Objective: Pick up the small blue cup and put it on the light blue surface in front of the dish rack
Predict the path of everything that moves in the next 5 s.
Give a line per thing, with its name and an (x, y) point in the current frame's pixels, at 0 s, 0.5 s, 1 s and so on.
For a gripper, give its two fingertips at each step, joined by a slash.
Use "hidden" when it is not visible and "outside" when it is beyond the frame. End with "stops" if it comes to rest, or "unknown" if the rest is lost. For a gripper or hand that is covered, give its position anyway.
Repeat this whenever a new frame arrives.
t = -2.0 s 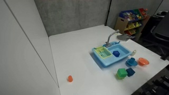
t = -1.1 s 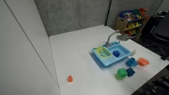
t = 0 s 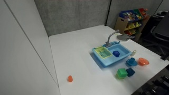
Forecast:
gripper: outside (159, 22)/(152, 23) (153, 24)/(145, 24) (152, 26)/(144, 27) (147, 35)/(140, 37) (145, 44)/(137, 46) (140, 47)/(133, 49) (135, 52)/(128, 54) (134, 53)/(127, 55) (134, 55)/(127, 57) (134, 57)/(127, 58)

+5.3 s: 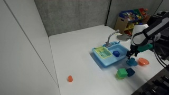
small blue cup: (132, 61) (132, 61) (132, 61) (132, 61) (133, 59) (133, 55) (134, 52) (133, 52) (132, 50) (128, 48) (122, 47)
gripper: (136, 57)/(129, 59) (135, 57)/(129, 60) (134, 58)/(128, 61) (133, 60)/(131, 62) (134, 59)/(131, 60) (135, 55)/(132, 57) (135, 53)/(132, 54) (135, 53)/(132, 54) (134, 49)/(131, 51) (130, 46)/(128, 48) (124, 44)/(122, 46)

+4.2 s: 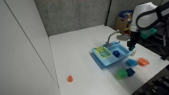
small blue cup: (132, 48) (126, 47) (120, 47) (116, 48) (114, 50) (112, 52) (112, 51) (112, 51) (112, 54) (112, 56) (112, 56)
gripper: (133, 48)/(130, 50) (128, 45)/(126, 47) (121, 45)/(119, 47) (117, 49)/(114, 51) (116, 53)/(114, 55) (113, 52)/(111, 54) (113, 50)/(111, 52) (113, 51)/(111, 52) (113, 54)/(111, 56) (113, 56)/(111, 58) (114, 54)/(110, 58)

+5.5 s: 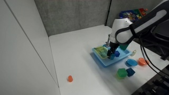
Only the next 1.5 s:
gripper: (113, 54)/(109, 58) (118, 53)/(113, 57) (128, 52)/(122, 55) (142, 49)/(135, 51)

